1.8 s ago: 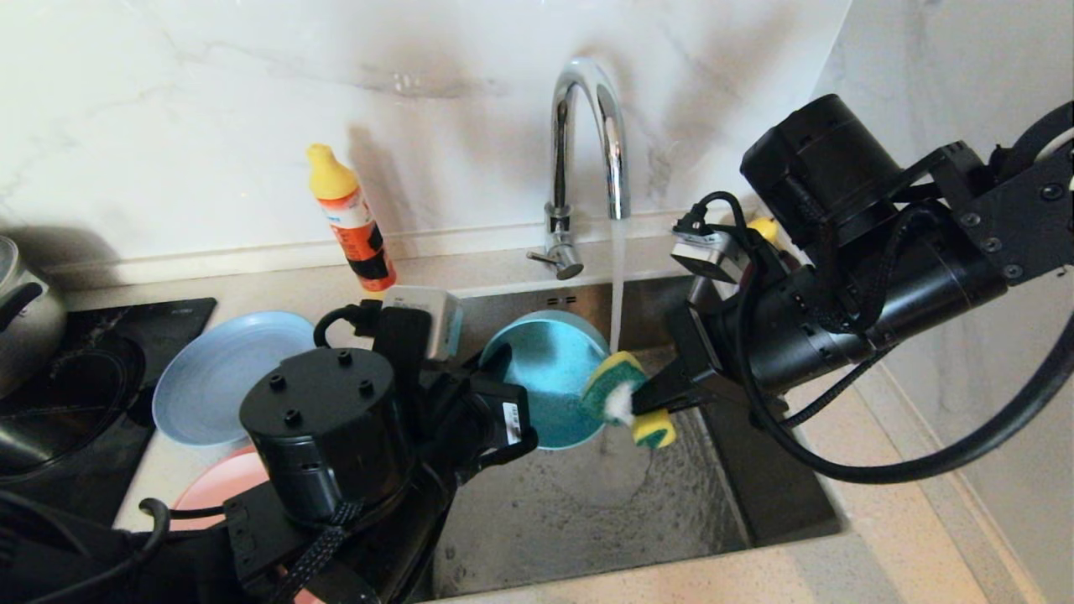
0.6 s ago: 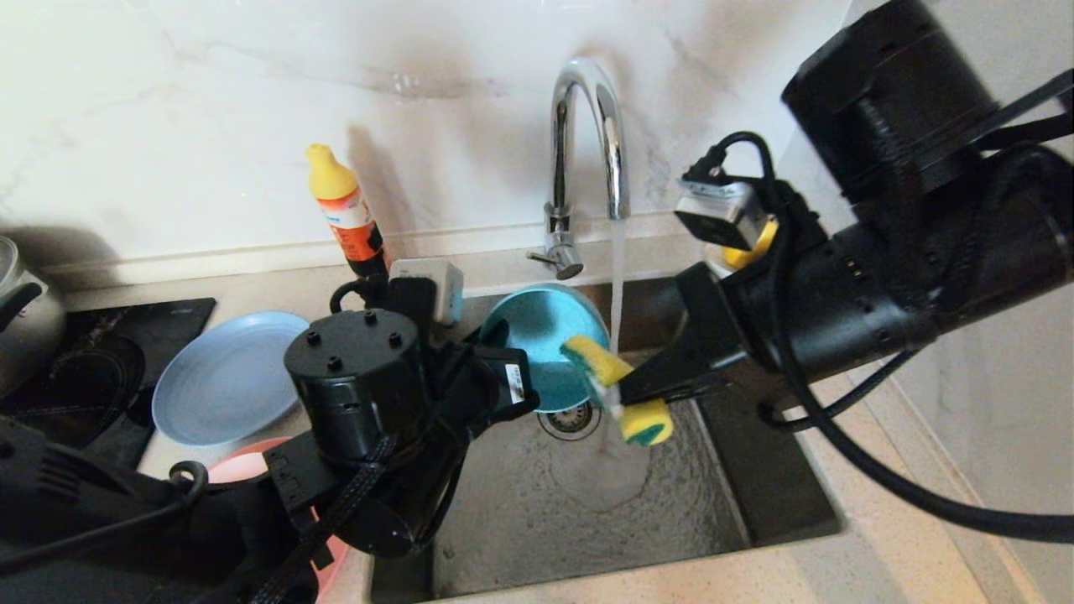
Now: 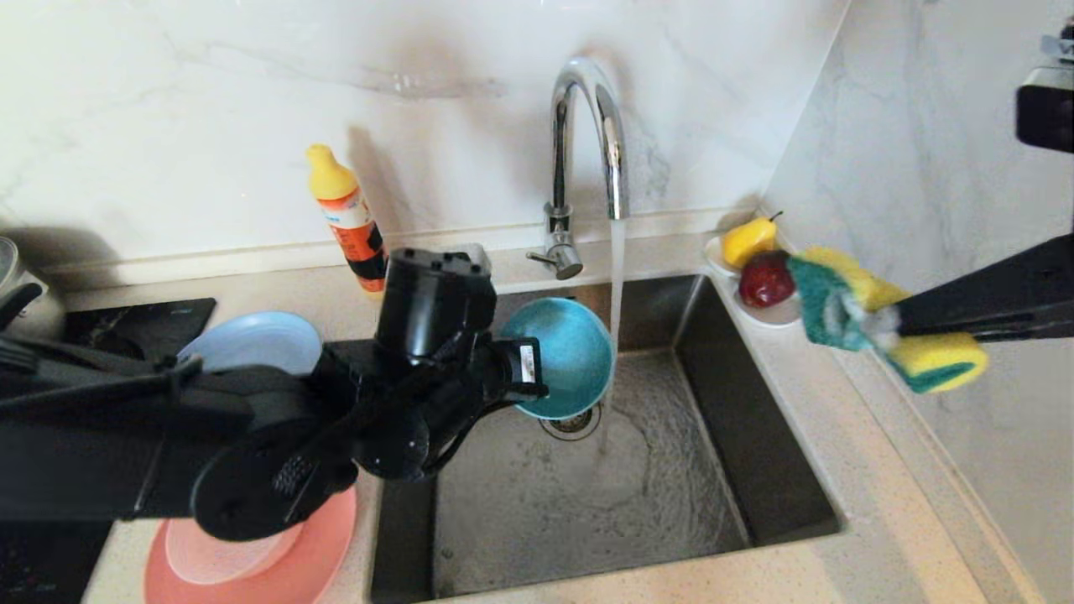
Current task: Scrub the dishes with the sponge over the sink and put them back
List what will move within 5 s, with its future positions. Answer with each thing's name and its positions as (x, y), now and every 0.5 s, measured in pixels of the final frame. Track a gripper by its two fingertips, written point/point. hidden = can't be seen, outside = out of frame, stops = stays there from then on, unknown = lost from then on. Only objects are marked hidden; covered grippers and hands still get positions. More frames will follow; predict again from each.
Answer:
teal bowl: (554, 357) (567, 341) (583, 342) (590, 355) (592, 367) (576, 354) (557, 336) (523, 246) (484, 139) (451, 64) (449, 81)
yellow and green sponge: (883, 320) (1020, 338) (1017, 374) (1014, 374) (1012, 379) (997, 394) (980, 411) (967, 441) (964, 446) (955, 442) (952, 438)
robot's left gripper: (508, 347)/(511, 347) (526, 351)/(528, 350) (546, 351)/(549, 350) (552, 363)/(554, 362) (552, 378)/(554, 378) (554, 391)/(556, 390) (518, 349)/(520, 348) (481, 249)/(484, 248) (436, 144)/(439, 143) (407, 63)/(410, 61) (403, 76)/(405, 75)
robot's right gripper: (880, 326)/(881, 327) (1040, 351)/(1041, 352) (1036, 392)/(1037, 393) (1030, 388)/(1031, 390) (1031, 391)/(1031, 393) (1022, 399)/(1023, 400) (977, 420)/(978, 421) (961, 450)/(962, 451) (958, 454)/(958, 455) (949, 455)/(950, 456) (945, 445)/(945, 446)

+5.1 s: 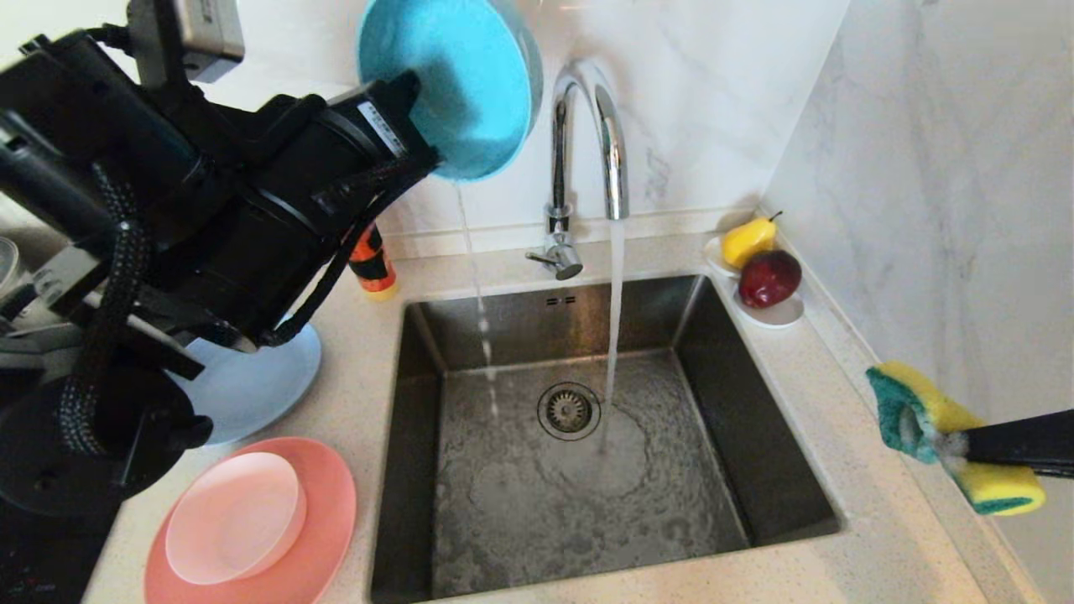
teal bowl: (450, 86) (403, 197) (221, 239) (43, 275) (62, 305) (81, 335) (98, 361) stops
yellow and green sponge: (951, 438) (953, 443) (947, 449) (941, 455) (935, 455) (928, 455) (923, 454) (921, 452) (919, 449) (916, 452) (913, 456)
robot's left gripper: (405, 91)/(408, 90) (366, 214)/(369, 214) (159, 282)/(163, 280) outside outside (30, 403)/(32, 400) (67, 408)/(69, 406) (60, 407)/(78, 385) (36, 394)/(80, 338) outside (69, 491)/(71, 490)
robot's right gripper: (946, 445)/(947, 446) (947, 450)/(948, 451) (941, 461)/(942, 462) (936, 462)/(937, 463) (925, 462)/(926, 463) (918, 460)/(919, 461) (918, 462)/(919, 463) (922, 465)/(922, 466) (916, 457)/(917, 458) (910, 444)/(911, 445) (909, 461)/(910, 462)

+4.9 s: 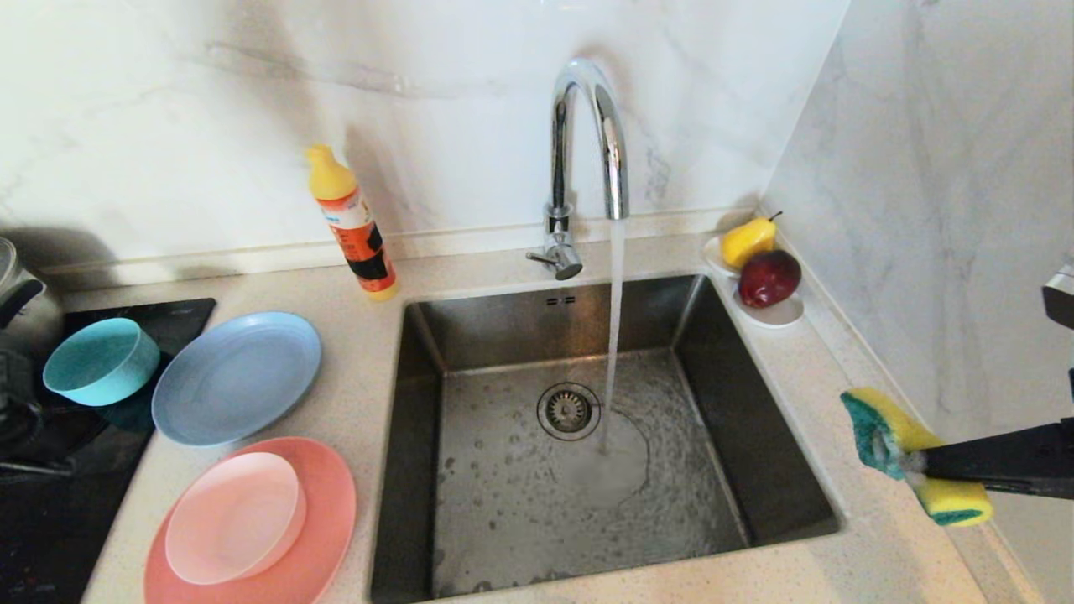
light pink bowl: (235, 517) (235, 517) (235, 517) (235, 517) (235, 517) (234, 517) (223, 521) (208, 524) (181, 525) (164, 523) (164, 523)
pink plate: (250, 537) (250, 537) (250, 537) (250, 537) (250, 537) (249, 537) (237, 540) (220, 543) (191, 544) (175, 544) (175, 544)
yellow and green sponge: (913, 456) (915, 455) (916, 460) (919, 468) (930, 463) (933, 463) (939, 460) (944, 461) (946, 463) (946, 466) (942, 472)
robot's left gripper: (59, 468)/(61, 467) (83, 572)/(151, 538) outside/(197, 567) outside/(222, 544) (158, 573)/(248, 509) (168, 565)/(256, 501) (170, 550)/(256, 490) (137, 540)/(232, 483) (97, 540)/(199, 483) (90, 541)/(191, 481) (93, 559)/(195, 496)
robot's right gripper: (910, 462)/(911, 463) (912, 459)/(913, 460) (913, 465)/(913, 466) (915, 473)/(916, 474) (925, 468)/(926, 469) (927, 469)/(928, 470) (935, 461)/(936, 462) (939, 466)/(940, 467) (941, 469)/(942, 470) (940, 471)/(941, 472) (935, 481)/(936, 482)

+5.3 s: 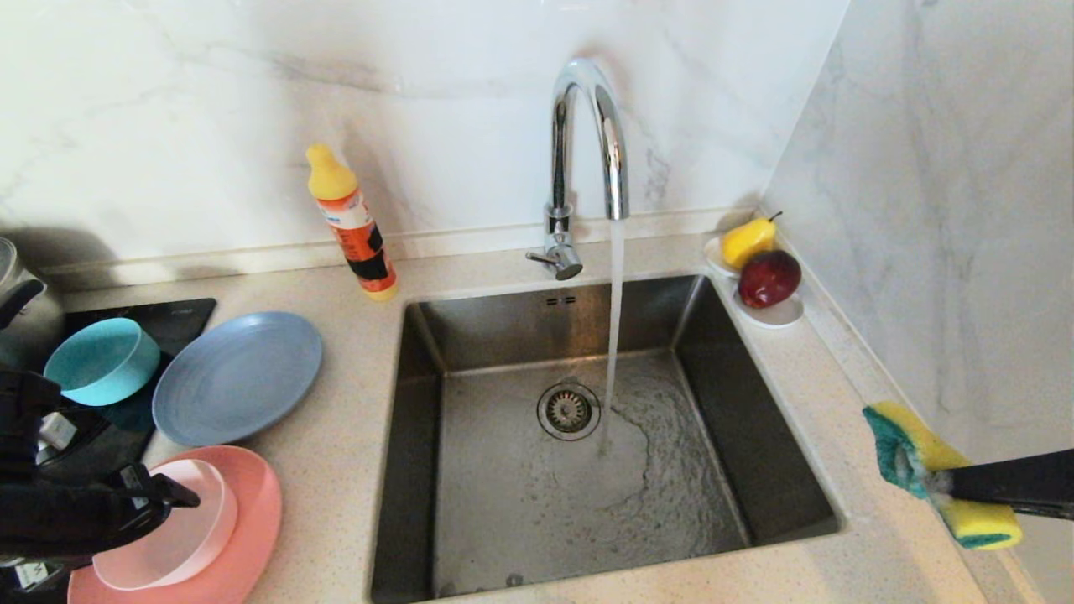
light pink bowl: (164, 523) (179, 506) (147, 471) (119, 439) (226, 392) (413, 366) (485, 362) (557, 359) (619, 356) (614, 361) (584, 357)
yellow and green sponge: (940, 475) (931, 470) (923, 471) (917, 471) (932, 471) (947, 468) (950, 470) (954, 472) (957, 473) (957, 474) (949, 483)
robot's left gripper: (106, 555)/(190, 501) (141, 539)/(146, 535) (122, 535)/(123, 534) (71, 479)/(73, 477) (185, 411)/(187, 411) (382, 380)/(383, 379) (515, 382)/(516, 381) (555, 379)/(556, 379) (574, 372)/(575, 371) (576, 375)/(577, 374) (538, 368)/(539, 367)
robot's right gripper: (935, 482)/(935, 482) (927, 476)/(928, 477) (906, 474)/(907, 475) (912, 477)/(913, 478) (928, 476)/(929, 477) (941, 474)/(942, 475) (948, 486)/(949, 487) (953, 476)/(953, 477) (951, 481)/(951, 482) (952, 482)/(952, 483) (942, 495)/(943, 496)

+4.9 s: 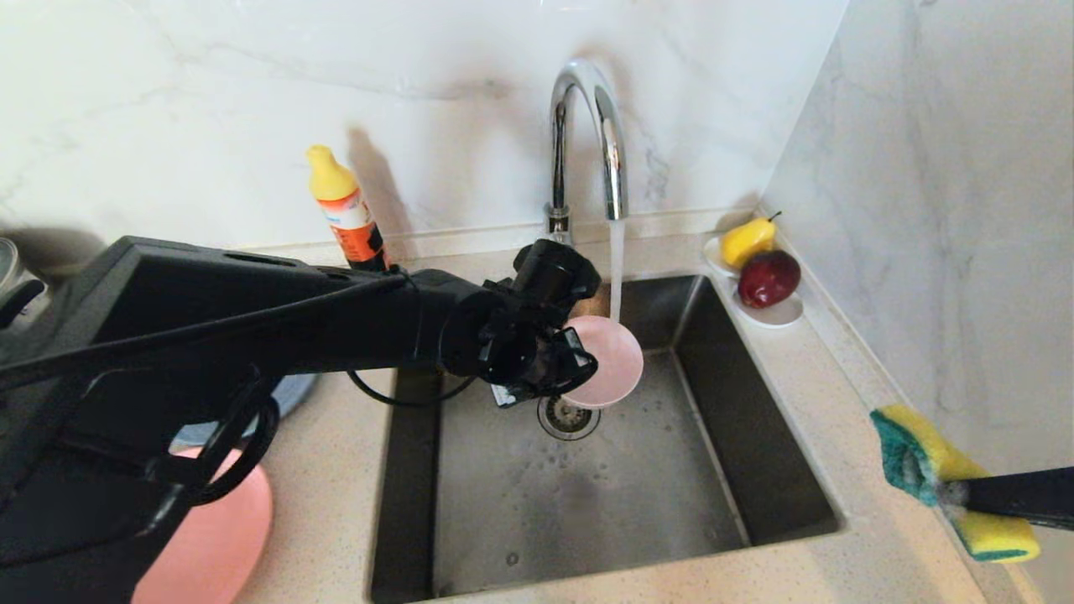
light pink bowl: (596, 362) (550, 340) (513, 269) (483, 222) (458, 193) (454, 234) (450, 275) (481, 335) (512, 396) (542, 427) (560, 401)
yellow and green sponge: (951, 482) (944, 488) (941, 506) (926, 515) (918, 512) (916, 492) (915, 471) (838, 456) (762, 440) (680, 420) (625, 393)
robot's left gripper: (549, 374)/(550, 373) (500, 347)/(501, 347) (461, 265)/(463, 264) (433, 213)/(434, 213) (413, 171)/(414, 171) (400, 163)/(401, 163) (412, 262)/(414, 262) (400, 431)/(401, 431) (451, 399)/(452, 399) (487, 395)/(488, 395) (505, 369)/(507, 370)
robot's right gripper: (947, 492)/(947, 493) (936, 494)/(937, 494) (934, 515)/(934, 515) (922, 524)/(922, 524) (912, 522)/(913, 522) (913, 519)/(913, 519) (910, 476)/(910, 477) (879, 454)/(879, 454) (776, 456)/(777, 456) (677, 424)/(678, 425) (620, 402)/(621, 403)

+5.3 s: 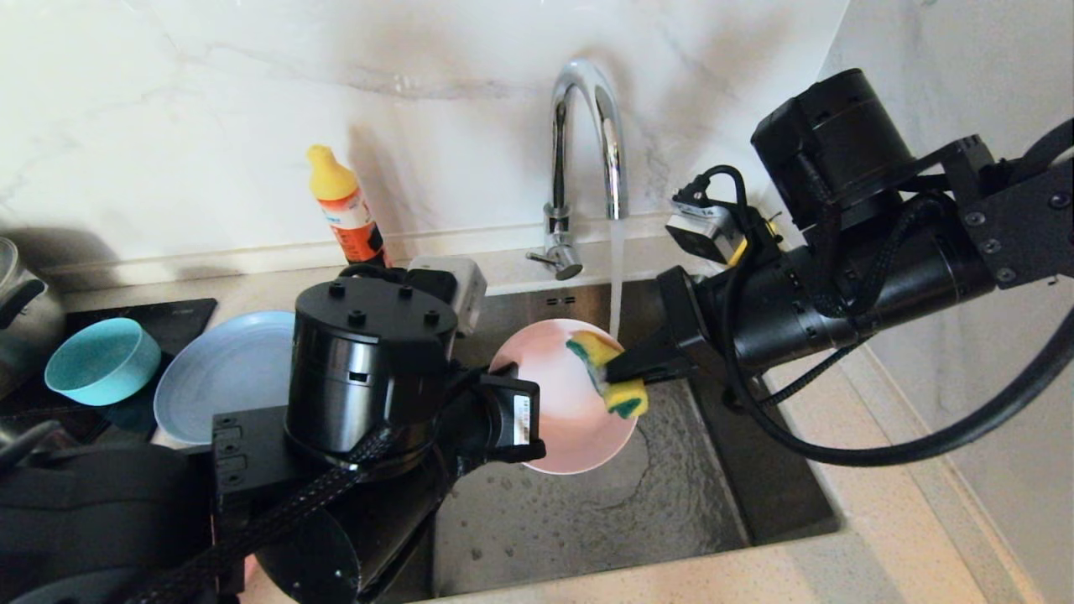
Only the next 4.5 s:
light pink bowl: (562, 396) (561, 396) (560, 400) (559, 394) (558, 383) (552, 368) (556, 373) (557, 378) (547, 367) (543, 359)
yellow and green sponge: (606, 374) (589, 371) (584, 367) (596, 376) (579, 414) (550, 425) (565, 383) (590, 345) (606, 367) (576, 415)
robot's left gripper: (505, 369)/(506, 369) (502, 369)/(504, 370) (502, 371)/(504, 372) (501, 374)/(502, 374) (502, 359)/(503, 359) (502, 351)/(503, 351) (503, 353)/(504, 353) (498, 355)/(499, 355) (490, 346)/(492, 346) (485, 339)/(487, 339)
robot's right gripper: (607, 375)/(608, 376) (585, 362)/(586, 363) (573, 364)/(575, 365) (612, 369)/(614, 369) (584, 419)/(586, 420) (531, 435)/(533, 436) (554, 373)/(556, 374) (594, 332)/(595, 333) (626, 362)/(628, 363) (575, 441)/(577, 442)

